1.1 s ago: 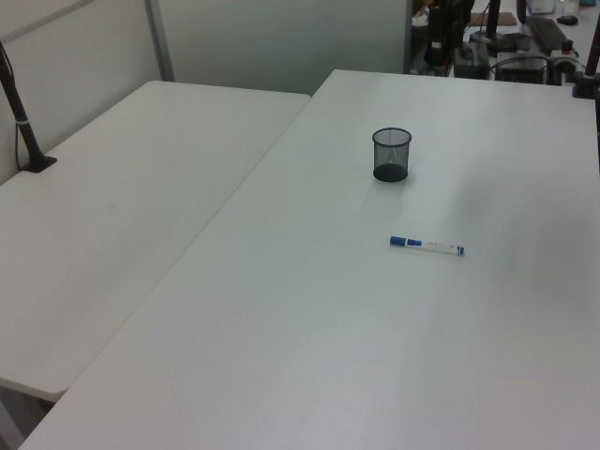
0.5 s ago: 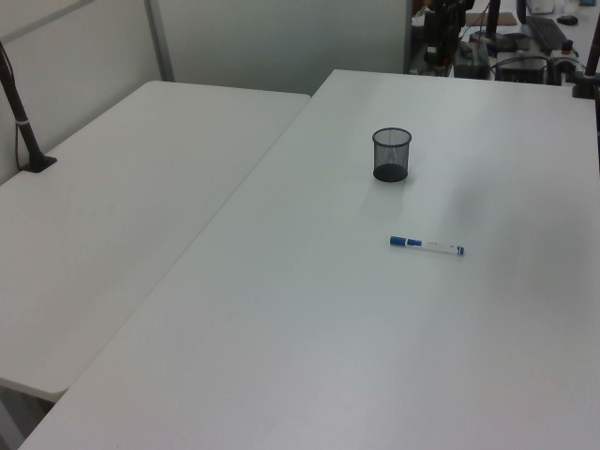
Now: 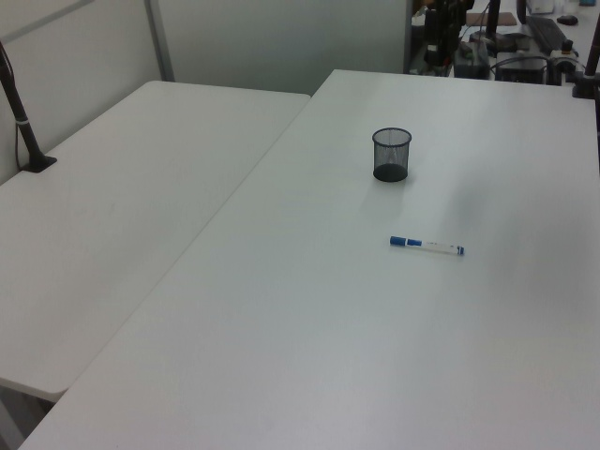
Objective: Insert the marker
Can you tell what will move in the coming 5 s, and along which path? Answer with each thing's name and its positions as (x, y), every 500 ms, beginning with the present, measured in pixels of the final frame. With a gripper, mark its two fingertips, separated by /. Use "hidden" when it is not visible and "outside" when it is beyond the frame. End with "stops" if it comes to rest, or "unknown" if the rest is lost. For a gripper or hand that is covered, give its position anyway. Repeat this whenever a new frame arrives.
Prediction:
gripper: (452, 52)/(435, 63) (449, 61)/(434, 72) (446, 69)/(439, 81) (425, 95)/(412, 109) (416, 136)/(407, 152) (407, 192)/(401, 211) (399, 225)/(394, 241) (399, 229)/(395, 243) (400, 239)/(398, 252) (399, 244)/(398, 249) (395, 236)/(393, 241)

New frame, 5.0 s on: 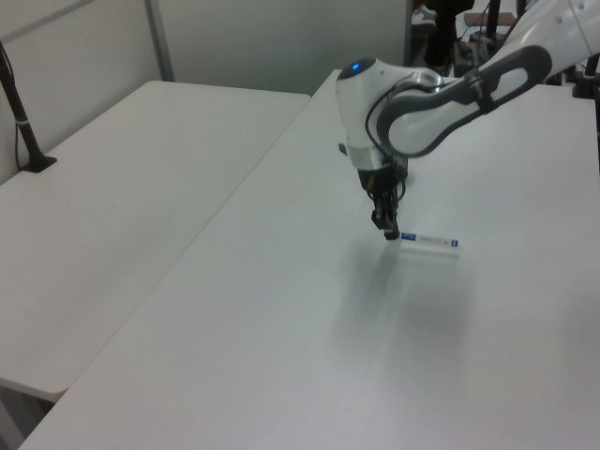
blue and white marker: (421, 239) (407, 172) (387, 112) (378, 81) (381, 85) (384, 103) (381, 120) (381, 130) (386, 139) (386, 147) (386, 147)
gripper: (394, 235)/(393, 240) (380, 160)/(378, 164) (366, 96)/(363, 99) (363, 61)/(359, 64) (365, 63)/(361, 65) (371, 84)/(367, 86) (364, 102)/(361, 105) (367, 110)/(364, 113) (374, 115)/(365, 122) (384, 108)/(364, 124) (408, 107)/(386, 121)

